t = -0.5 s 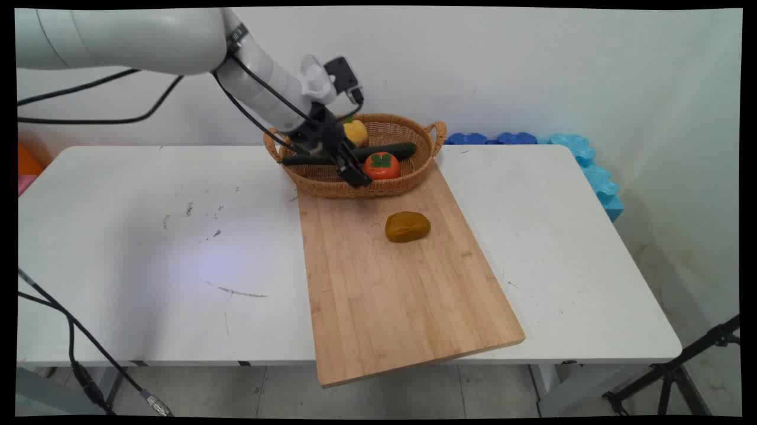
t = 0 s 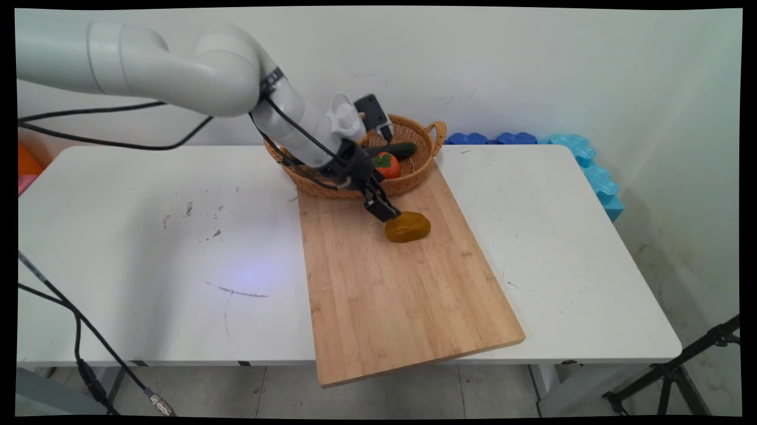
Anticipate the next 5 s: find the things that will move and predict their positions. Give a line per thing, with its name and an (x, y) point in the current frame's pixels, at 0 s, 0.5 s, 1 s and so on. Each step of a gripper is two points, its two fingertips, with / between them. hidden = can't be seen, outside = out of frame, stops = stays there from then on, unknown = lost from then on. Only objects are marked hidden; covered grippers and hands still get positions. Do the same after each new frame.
brown potato: (407, 227) (408, 227) (409, 227) (412, 221) (418, 211) (420, 175) (411, 134) (400, 111) (393, 112) (390, 124) (388, 131)
black robot gripper: (392, 218)/(388, 199) (400, 228)/(396, 207) (409, 237)/(405, 215) (416, 235)/(411, 213) (421, 224)/(416, 204) (423, 186)/(419, 168) (415, 144)/(410, 128) (404, 120)/(400, 106) (398, 119)/(394, 105) (395, 128)/(391, 115) (393, 133)/(389, 120)

